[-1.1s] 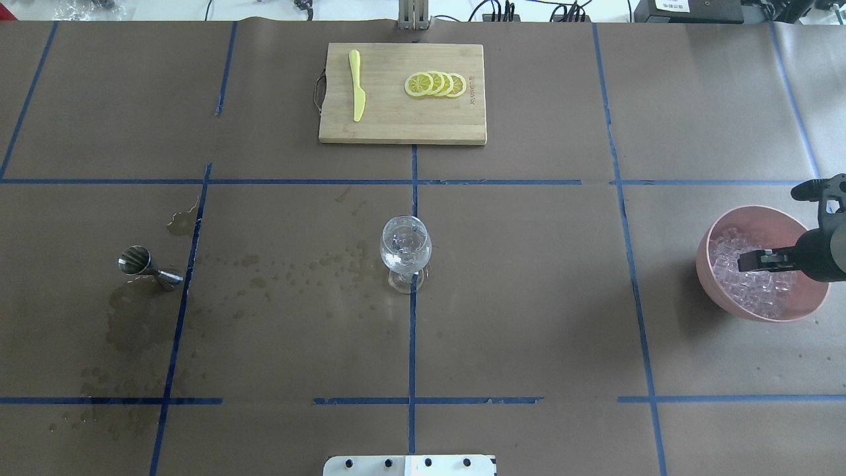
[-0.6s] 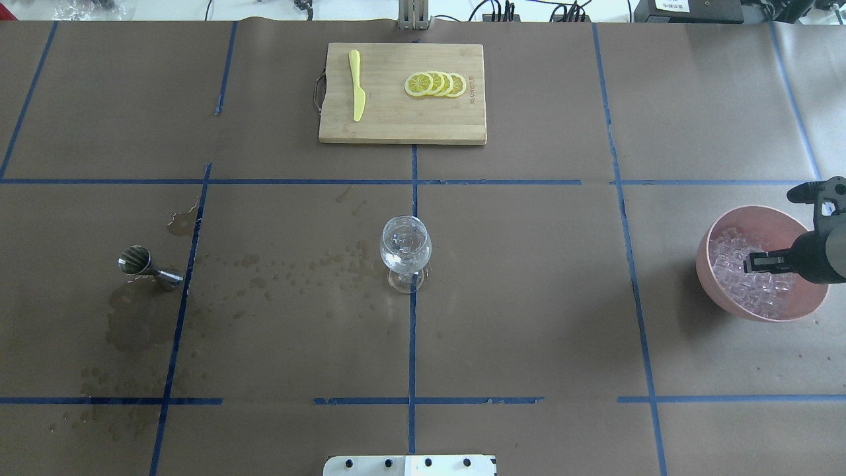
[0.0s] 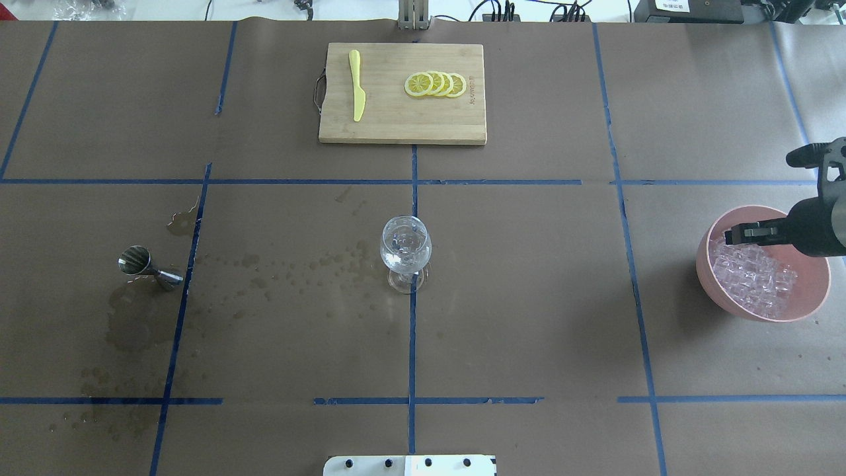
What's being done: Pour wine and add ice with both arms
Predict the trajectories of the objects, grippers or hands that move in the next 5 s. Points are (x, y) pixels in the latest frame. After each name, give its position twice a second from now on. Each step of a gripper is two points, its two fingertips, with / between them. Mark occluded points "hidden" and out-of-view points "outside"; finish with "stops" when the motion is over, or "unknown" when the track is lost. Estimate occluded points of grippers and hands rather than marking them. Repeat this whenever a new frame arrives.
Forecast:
clear ice cube: (724, 239) (647, 185) (542, 189) (447, 208) hidden hidden (404, 248) stops
robot's right gripper: (727, 238)/(742, 237) (644, 178)/(661, 178) (517, 187)/(536, 188) (429, 206)/(448, 208) (396, 225)/(414, 226) (387, 230)/(412, 232) (368, 228)/(432, 231) (466, 187)/(531, 183) (643, 133)/(706, 115) (806, 112)/outside outside

